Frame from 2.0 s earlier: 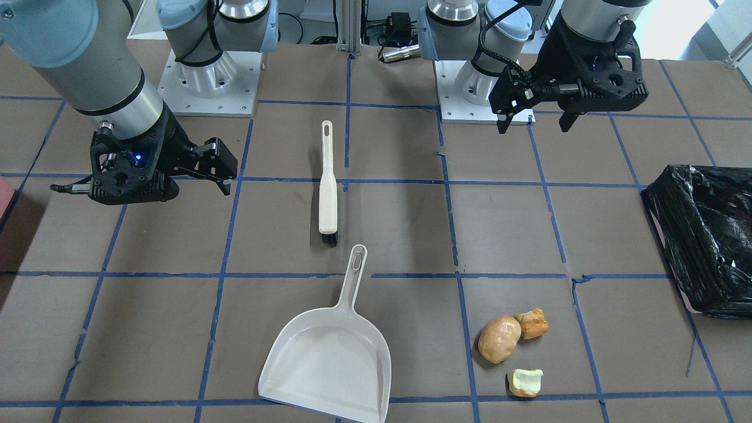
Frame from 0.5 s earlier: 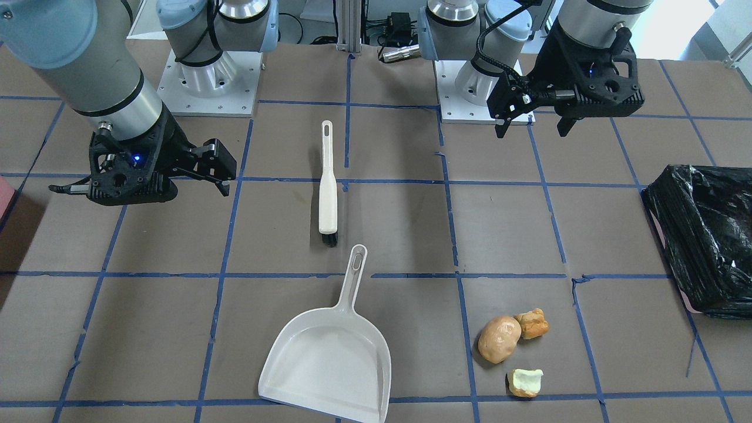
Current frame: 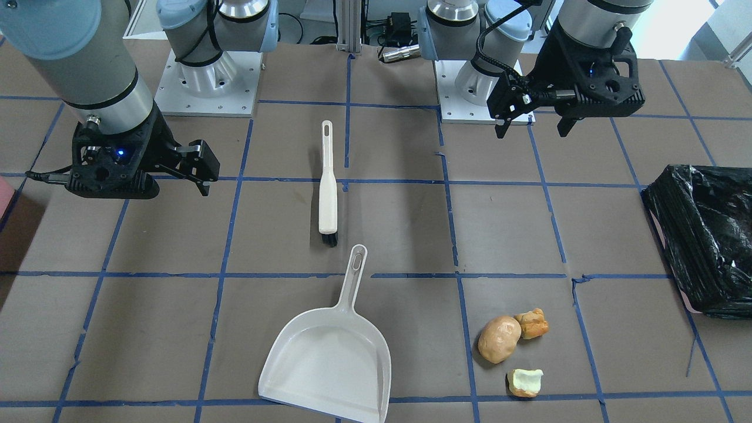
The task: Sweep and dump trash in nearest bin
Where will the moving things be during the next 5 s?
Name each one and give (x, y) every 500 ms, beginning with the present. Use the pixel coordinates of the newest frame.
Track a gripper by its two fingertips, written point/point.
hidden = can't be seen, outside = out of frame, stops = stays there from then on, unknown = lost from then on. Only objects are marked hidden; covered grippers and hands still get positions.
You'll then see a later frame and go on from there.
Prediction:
robot's left gripper: (557, 134)/(500, 134) (558, 133)/(501, 134) (556, 134)/(500, 134) (528, 147)/(473, 144) (476, 197)/(426, 191) (436, 259)/(388, 251) (402, 275)/(354, 268) (381, 274)/(335, 267) (370, 272)/(327, 265) (363, 271)/(333, 266) (356, 271)/(341, 269)
robot's right gripper: (204, 192)/(143, 191) (206, 194)/(146, 192) (215, 191)/(155, 190) (252, 181)/(195, 183) (295, 161)/(245, 164) (321, 150)/(278, 155) (336, 149)/(296, 155) (338, 145)/(299, 150) (340, 143)/(302, 148) stops

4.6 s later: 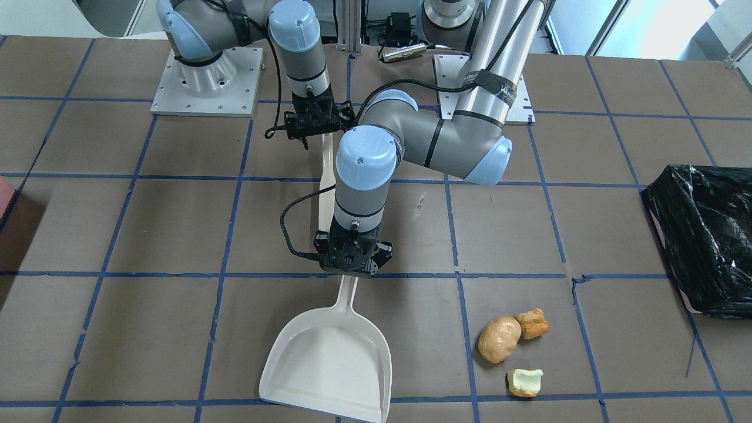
white hand brush: (328, 184) (329, 186) (330, 187) (331, 188) (335, 193) (340, 198) (347, 203) (347, 204) (341, 200) (335, 199) (331, 199)
white dustpan: (329, 351) (342, 356) (356, 360) (370, 364) (451, 337) (523, 313) (578, 296) (606, 285) (606, 282) (603, 288) (599, 295)
robot's left gripper: (361, 271)/(336, 267) (356, 271)/(341, 269) (357, 274)/(341, 271) (394, 276)/(377, 273) (481, 255)/(463, 250) (576, 224)/(559, 216) (641, 214)/(624, 205) (682, 220)/(666, 209) (690, 242)/(677, 228) (694, 256)/(685, 242) (686, 271)/(677, 256)
robot's right gripper: (345, 142)/(308, 148) (343, 143)/(308, 148) (337, 147)/(315, 150) (333, 151)/(322, 152) (337, 154)/(326, 155) (343, 158)/(332, 159) (353, 165)/(341, 167) (346, 163)/(335, 164) (341, 159)/(332, 160) (345, 156)/(324, 157) (347, 156)/(319, 157)

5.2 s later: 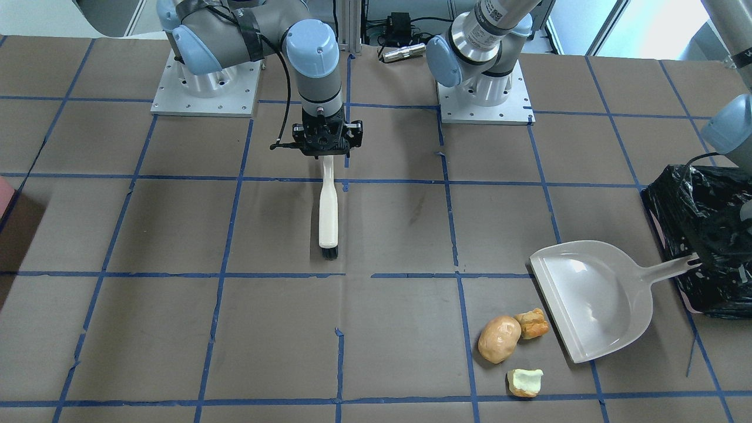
white hand brush: (329, 199) (328, 199) (327, 199) (332, 208) (353, 236) (374, 266) (394, 309) (415, 332) (436, 335) (452, 330) (467, 323)
white dustpan: (598, 297) (596, 300) (595, 302) (592, 305) (587, 309) (583, 313) (582, 316) (579, 318) (574, 319) stops
robot's left gripper: (683, 273)/(675, 259) (676, 275)/(668, 261) (678, 277)/(670, 262) (677, 281)/(668, 267) (669, 285)/(660, 271) (665, 288)/(657, 274) (666, 290)/(657, 276) (659, 291)/(650, 277) (654, 292)/(645, 278) stops
robot's right gripper: (347, 156)/(318, 157) (342, 158)/(313, 159) (338, 158)/(312, 159) (332, 160)/(321, 160) (346, 174)/(334, 174) (377, 216)/(364, 217) (404, 255)/(391, 256) (416, 266)/(403, 266) (440, 269)/(426, 268) (445, 270)/(432, 270) (460, 263)/(447, 263)

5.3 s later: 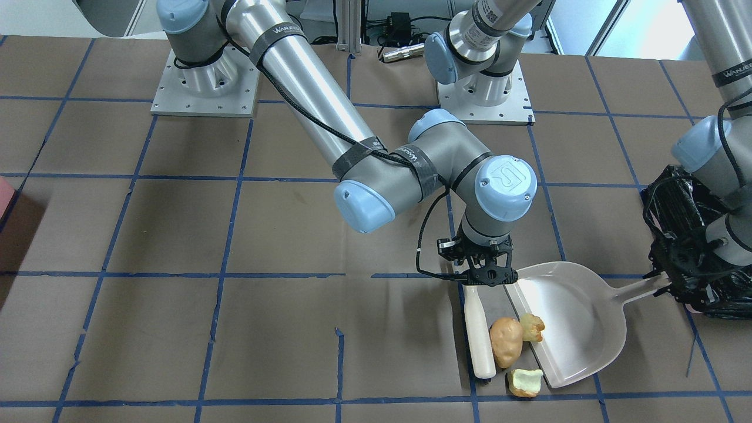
white hand brush: (476, 320) (502, 303) (528, 287) (531, 287) (516, 301) (496, 329) (484, 351) (486, 353) (506, 320) (523, 299) (537, 289)
brown potato: (505, 342) (529, 329) (553, 316) (552, 312) (530, 315) (509, 316) (501, 318) (506, 318) (530, 306) (547, 301) (558, 300)
orange-crusted bread chunk: (531, 328) (557, 326) (582, 324) (593, 323) (591, 324) (588, 326) stops
pale green-white bread chunk: (525, 382) (525, 382) (525, 382) (525, 382) (525, 382) (525, 383) (524, 384) (525, 383) (536, 375) (542, 370) (545, 368)
robot's right gripper: (472, 262)/(460, 262) (496, 248)/(484, 249) (525, 230)/(513, 231) (532, 227)/(519, 227) (510, 244)/(497, 244) (489, 264)/(475, 265) (473, 288)/(460, 290) (475, 294)/(462, 296) (494, 269)/(482, 270) (519, 242)/(507, 243) (542, 226)/(530, 227)

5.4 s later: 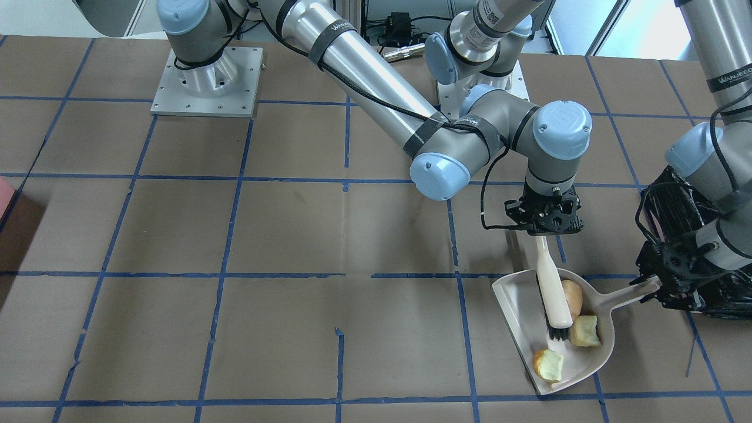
white hand brush: (549, 280) (539, 289) (522, 305) (478, 307) (435, 288) (400, 249) (365, 210) (355, 197) (353, 194) (349, 197) (347, 199)
white dustpan: (559, 327) (556, 327) (553, 327) (562, 326) (595, 313) (654, 285) (714, 257) (739, 217) (751, 178) stops
brown potato: (568, 300) (562, 301) (555, 303) (561, 302) (594, 290) (654, 265) (713, 239) (739, 199) (751, 158) (751, 156) hidden
pale green-white bread chunk: (548, 365) (546, 366) (544, 368) (558, 368) (566, 369) hidden hidden hidden hidden hidden hidden
robot's left gripper: (639, 299)/(630, 285) (635, 300)/(626, 286) (630, 300)/(621, 286) (630, 298)/(621, 284) (649, 285)/(638, 272) (696, 253)/(683, 240) outside/(737, 200) outside outside outside outside
robot's right gripper: (542, 227)/(529, 228) (534, 234)/(521, 235) (518, 244)/(505, 244) (482, 256)/(468, 256) (428, 215)/(414, 214) (387, 168)/(375, 167) (368, 155)/(357, 153) (363, 152)/(351, 152) (359, 151)/(348, 151) (355, 155)/(343, 154) (353, 156)/(342, 155)

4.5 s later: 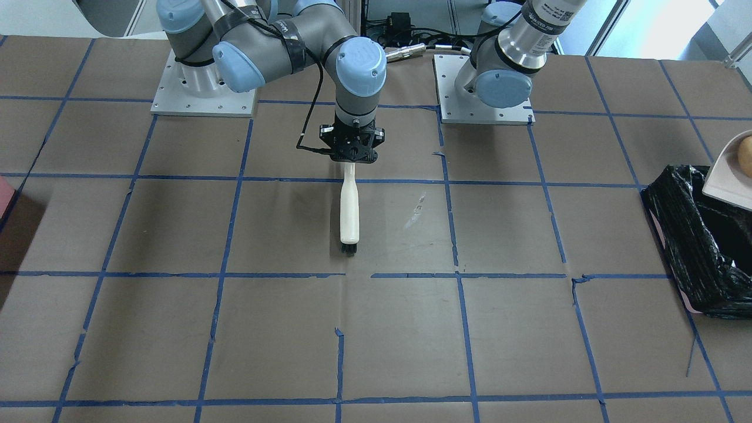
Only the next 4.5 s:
white dustpan: (751, 176) (751, 178) (751, 181) (751, 179) (751, 168) (751, 157) (751, 150) (751, 146) (751, 174) (751, 204)
pale green-white bread chunk: hidden hidden hidden (720, 248) (716, 241) (712, 234) stops
robot's right gripper: (355, 155)/(344, 154) (353, 156)/(342, 155) (351, 156)/(340, 156) (351, 156)/(340, 155) (353, 155)/(342, 154) (352, 155)/(341, 154) (351, 155)/(340, 155) (360, 157)/(330, 156) (367, 164)/(328, 162) (352, 171)/(306, 169)

